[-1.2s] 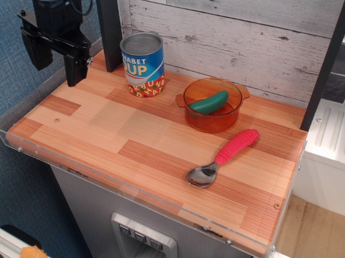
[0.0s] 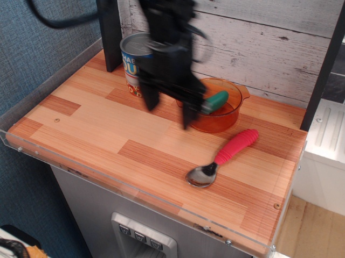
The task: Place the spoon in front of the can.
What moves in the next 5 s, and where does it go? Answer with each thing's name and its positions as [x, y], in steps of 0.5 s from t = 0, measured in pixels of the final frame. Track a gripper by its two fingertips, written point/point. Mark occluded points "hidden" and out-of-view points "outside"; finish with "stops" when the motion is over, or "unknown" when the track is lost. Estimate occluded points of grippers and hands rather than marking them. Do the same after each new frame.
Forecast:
spoon with red handle: [222, 157] [222, 157] [222, 157] [219, 163] [216, 168] [193, 156] [157, 133] [129, 121] [107, 115] [99, 119] [101, 120]
black robot gripper: [151, 110]/[187, 128] [203, 133]/[236, 156] [213, 148]/[245, 171] [214, 154]/[239, 173] [214, 159]/[234, 175] [191, 148]/[209, 160] [151, 124]/[172, 133] [117, 118]/[137, 118] [94, 117]/[113, 112] [86, 122]/[106, 118] [79, 123]/[109, 117]

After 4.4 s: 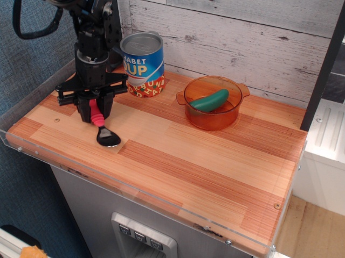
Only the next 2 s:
black robot gripper: [87, 122]/[106, 118] [80, 123]/[109, 117] [78, 114]/[113, 110] [82, 92]/[121, 95] [80, 71]/[118, 85]

